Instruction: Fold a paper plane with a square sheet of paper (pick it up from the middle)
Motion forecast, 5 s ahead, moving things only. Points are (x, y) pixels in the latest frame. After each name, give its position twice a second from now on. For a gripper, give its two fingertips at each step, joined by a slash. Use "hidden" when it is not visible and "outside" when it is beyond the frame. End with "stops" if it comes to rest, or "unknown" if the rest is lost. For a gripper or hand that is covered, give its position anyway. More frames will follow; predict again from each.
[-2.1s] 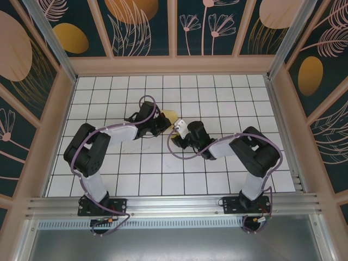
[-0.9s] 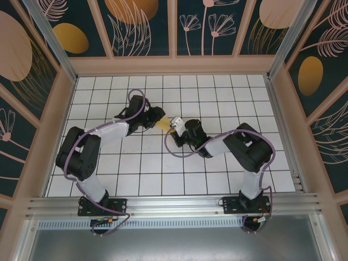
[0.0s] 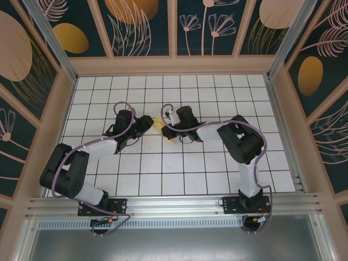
robot's left gripper: (146, 126)/(152, 121) (151, 126)/(155, 122) (156, 128)/(158, 126) (159, 128)/(161, 126) (161, 129)/(162, 128) (160, 131)/(161, 130) (161, 129)/(162, 128) (162, 129)/(162, 128) (162, 129)/(162, 128) (162, 129)/(162, 128) (161, 126)/(165, 123)
robot's right gripper: (162, 131)/(162, 131) (163, 131)/(163, 131) (165, 132)/(165, 132) (165, 133)/(165, 133) (165, 133)/(166, 133) (166, 132)/(166, 132) (166, 132)/(166, 132) (166, 131)/(168, 132) (169, 132)/(172, 133) (169, 135)/(171, 134) (173, 134)/(173, 134)

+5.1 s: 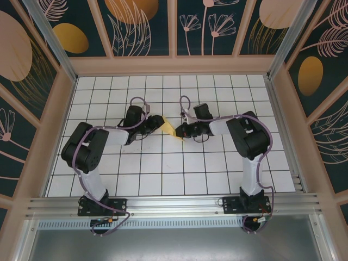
robot's left gripper: (161, 124)/(164, 121) (169, 128)/(171, 126) (168, 130)/(169, 129) (168, 132)/(169, 132) (170, 130)/(170, 130) (170, 130)/(170, 130) (170, 130)/(172, 129) (174, 127)/(176, 126) (175, 131)/(175, 131) stops
robot's right gripper: (174, 134)/(174, 134) (174, 135)/(174, 135) (174, 135)/(174, 135) (174, 135)/(174, 135) (174, 135)/(174, 135) (175, 136)/(177, 137) (178, 137)/(178, 137) (179, 137)/(179, 137) stops

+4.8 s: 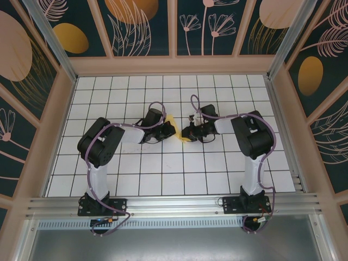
robot's left gripper: (174, 132)/(175, 132) (174, 132)/(175, 132) (174, 132)/(175, 131) (175, 131)/(175, 131) (175, 131)/(175, 131) (175, 131)/(175, 131) (175, 131)/(175, 131) (175, 131)/(175, 130) (174, 122)/(177, 122) (166, 122)/(169, 122) (164, 120)/(167, 120)

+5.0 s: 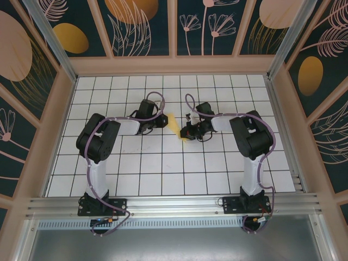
robot's left gripper: (164, 120)/(167, 120) (163, 120)/(166, 120) (158, 115)/(161, 114) (159, 113)/(161, 113) (175, 126)/(176, 126) (175, 128)/(175, 128) (166, 119)/(167, 119) (162, 116)/(163, 116) (149, 109)/(152, 108) (153, 113)/(160, 110) (167, 119)/(177, 117)
robot's right gripper: (180, 138)/(180, 138) (180, 138)/(180, 138) (180, 138)/(181, 138) (180, 138)/(181, 138) (180, 138)/(181, 138) (181, 138)/(181, 138) (181, 138)/(181, 138) (181, 138)/(181, 138) (180, 136)/(181, 137) (185, 116)/(194, 119) (195, 119)/(209, 123)

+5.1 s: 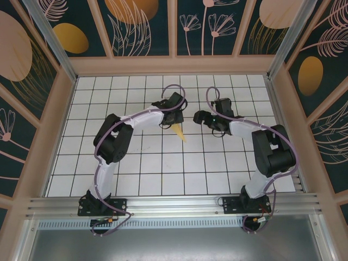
robot's left gripper: (169, 119)/(178, 118) (167, 123)/(173, 122) (165, 124)/(168, 124) (164, 123)/(165, 123) (177, 110)/(178, 110) (174, 121)/(174, 120) (170, 126)/(170, 126) (169, 128)/(169, 128) stops
robot's right gripper: (196, 118)/(209, 123) (196, 118)/(209, 122) (196, 118)/(209, 123) (195, 119)/(208, 124) (204, 113)/(216, 120) (191, 121)/(198, 124) (179, 125)/(185, 126) (179, 127)/(185, 128) (178, 130)/(186, 130) (177, 134)/(184, 134) (176, 136)/(183, 136)

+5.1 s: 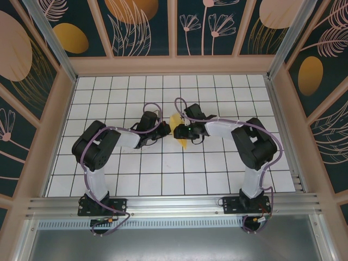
yellow folded paper: (178, 128) (179, 128) (182, 125) (182, 120) (183, 112) (185, 108) stops
robot's left gripper: (169, 129)/(170, 129) (168, 130)/(169, 129) (153, 124)/(162, 120) (146, 126)/(160, 120) (138, 126)/(154, 118) (137, 129)/(153, 121) (139, 124)/(154, 116) (118, 106)/(135, 96) (88, 124)/(106, 114) (86, 128)/(105, 120) (92, 122)/(112, 119)
robot's right gripper: (176, 136)/(183, 136) (181, 135)/(183, 135) (186, 131)/(186, 131) (186, 131)/(186, 131) (184, 113)/(184, 113) (187, 112)/(188, 112) (184, 112)/(190, 112) (193, 81)/(211, 85) (243, 100)/(260, 110) (245, 117)/(261, 125) (240, 114)/(258, 120)

